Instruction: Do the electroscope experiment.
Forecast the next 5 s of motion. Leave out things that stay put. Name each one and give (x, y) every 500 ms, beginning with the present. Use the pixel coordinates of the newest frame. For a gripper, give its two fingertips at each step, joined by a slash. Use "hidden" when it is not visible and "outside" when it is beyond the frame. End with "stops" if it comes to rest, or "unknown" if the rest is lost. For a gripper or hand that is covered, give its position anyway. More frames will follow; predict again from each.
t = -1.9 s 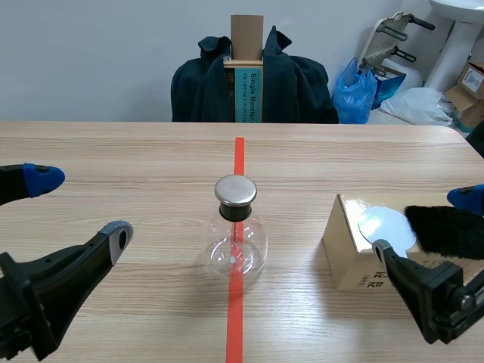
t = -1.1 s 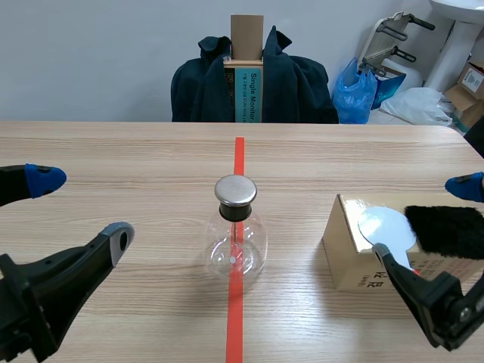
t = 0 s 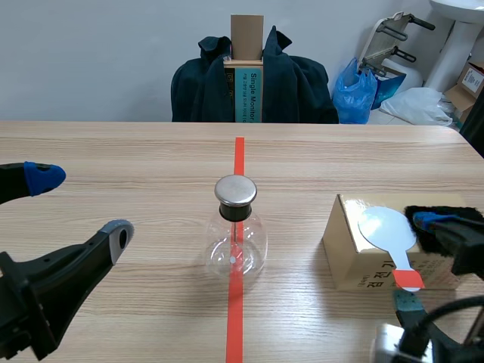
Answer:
white round paddle with red-taped handle: (392, 241) (392, 241) (391, 240) (403, 224) (467, 97) hidden hidden (302, 14) (275, 139) (292, 155) (258, 170)
robot's left gripper: (56, 177)/(118, 220) (56, 177)/(118, 220) (56, 177)/(118, 220) (58, 180)/(120, 228) (83, 229)/(83, 229) (119, 230)/(119, 230) (178, 251)/(178, 251) (186, 250)/(186, 250) stops
robot's right gripper: (396, 292)/(418, 225) (391, 312)/(408, 248) (399, 287)/(403, 273) (411, 261)/(411, 259) outside outside outside (327, 45)/(328, 44) (293, 166)/(293, 164) (306, 181)/(307, 180) (281, 194)/(281, 193)

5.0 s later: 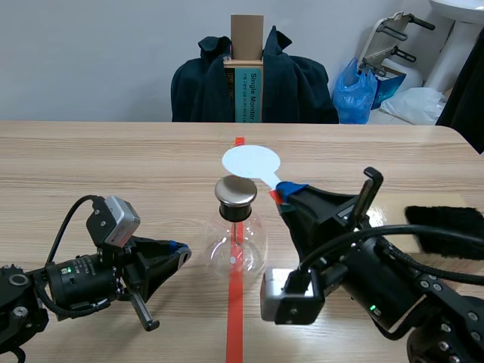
white round paddle with red-taped handle: (258, 170) (240, 191) (250, 180) (300, 162) (304, 162) (256, 178) (277, 174) (297, 169) (334, 171) (421, 139) (482, 111)
robot's left gripper: (185, 249)/(185, 249) (185, 250)/(185, 250) (185, 250)/(185, 250) (185, 250)/(185, 250) (185, 250)/(185, 250) (185, 250)/(185, 250) (185, 250)/(185, 250) (185, 252)/(185, 252) (185, 251)/(185, 251) (185, 251)/(185, 251) (166, 243)/(166, 243)
robot's right gripper: (281, 194)/(281, 193) (265, 218)/(266, 217) (273, 208)/(273, 207) (315, 188)/(315, 187) (317, 188)/(318, 187) (278, 205)/(279, 204) (264, 215)/(264, 214) (285, 201)/(286, 200) (340, 206)/(340, 205) (446, 181)/(447, 180) outside

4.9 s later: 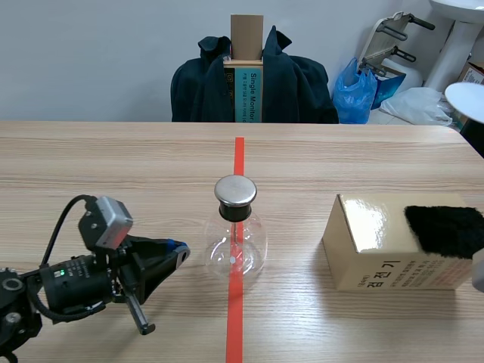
white round paddle with red-taped handle: (482, 111) hidden hidden hidden (456, 240) (456, 240) (473, 240) (465, 237) (469, 235) (456, 234) (452, 181)
robot's left gripper: (182, 247)/(182, 247) (103, 284)/(103, 284) (75, 234)/(109, 321) stops
robot's right gripper: outside outside outside outside (461, 286)/(462, 285) outside (469, 283)/(470, 281) (462, 281)/(463, 280) (474, 278)/(475, 277) (466, 277)/(467, 276) (479, 209)/(480, 208)

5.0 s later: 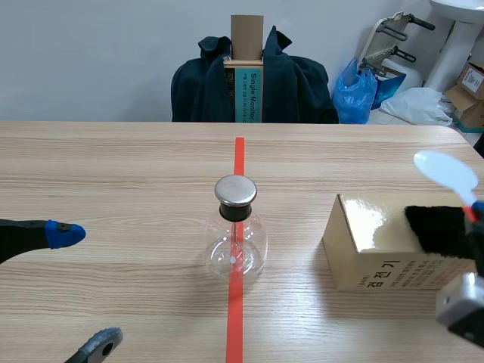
white round paddle with red-taped handle: (452, 181) hidden hidden hidden (297, 123) (298, 162) (274, 177) (248, 186) (249, 189) (280, 176) (311, 163)
robot's left gripper: (75, 236)/(109, 323) (93, 265)/(98, 278) (147, 234)/(147, 234) (182, 243)/(182, 243) stops
robot's right gripper: (479, 209)/(480, 208) outside outside outside (320, 133)/(320, 132) (316, 195)/(317, 194) (304, 203)/(304, 202) (273, 214)/(273, 213) (265, 223)/(265, 222) (284, 209)/(284, 208) (325, 189)/(325, 188)

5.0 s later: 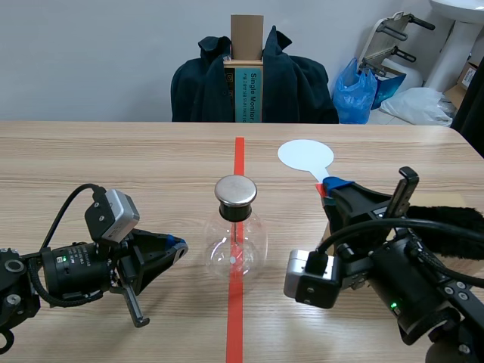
white round paddle with red-taped handle: (311, 163) (288, 173) (266, 183) (258, 186) (304, 165) (311, 165) (265, 181) (256, 185) (255, 186) (260, 184) (287, 173)
robot's right gripper: (325, 189)/(325, 188) (287, 207)/(288, 206) (271, 219)/(271, 218) (279, 213)/(279, 212) (327, 189)/(327, 188) (321, 190)/(321, 189) (284, 209)/(284, 208) (280, 212)/(280, 211) (280, 212)/(280, 211) (280, 212)/(280, 211) (288, 206)/(288, 206)

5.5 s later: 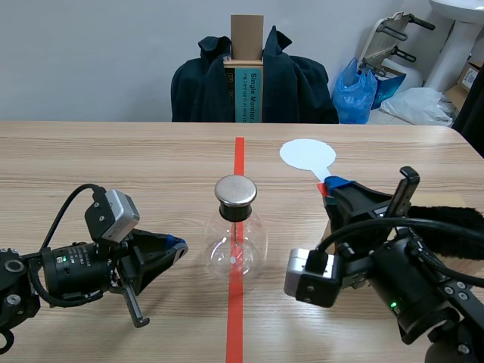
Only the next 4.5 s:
white round paddle with red-taped handle: (313, 163) (276, 178) (249, 190) (238, 197) (243, 195) (258, 185) (272, 177) (285, 170) (297, 164) (349, 147)
robot's right gripper: (326, 188)/(327, 187) (306, 196)/(306, 195) (264, 224)/(264, 223) (253, 236)/(253, 235) (292, 203)/(292, 202) (335, 185)/(335, 184) (284, 209)/(284, 207) (269, 220)/(269, 219) (293, 201)/(293, 199) (360, 176)/(361, 175)

